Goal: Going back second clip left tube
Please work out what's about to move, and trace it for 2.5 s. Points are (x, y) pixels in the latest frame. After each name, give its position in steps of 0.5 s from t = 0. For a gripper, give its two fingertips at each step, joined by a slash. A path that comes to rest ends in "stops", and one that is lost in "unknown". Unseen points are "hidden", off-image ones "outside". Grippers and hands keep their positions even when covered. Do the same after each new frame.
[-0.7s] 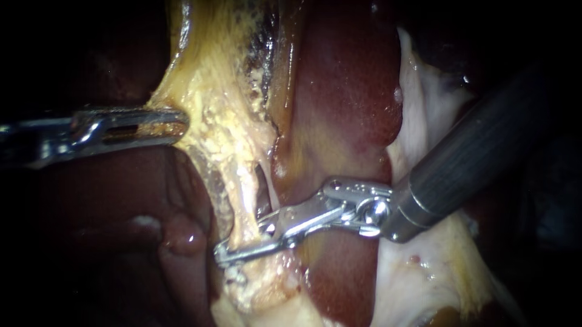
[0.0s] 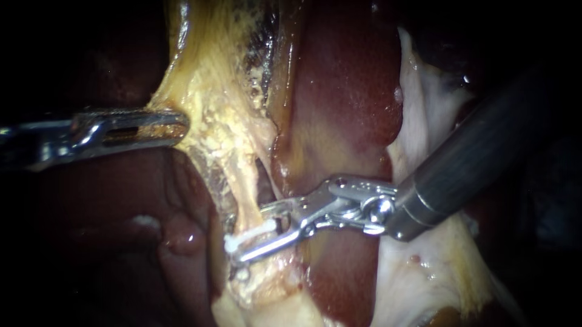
white surgical clip: (250, 235) (249, 235) (248, 234) (253, 233) (260, 232) (264, 232)
white surgical clip: (254, 248) (253, 248) (252, 247) (256, 246) (262, 245) (266, 244)
yellowish gallbladder with tubes: (226, 114) (225, 116) (224, 118) (234, 118) (247, 118) (255, 118)
left gripper: (186, 119)/(183, 137) (187, 121)/(184, 139) (187, 124)/(184, 140) (208, 124)/(206, 140) (234, 124)/(232, 139) (249, 124)/(247, 138)
right gripper: (226, 224)/(234, 262) (276, 195)/(286, 243) (326, 165)/(338, 224) (342, 156)/(354, 218) (349, 153)/(361, 216) (354, 151)/(365, 214)

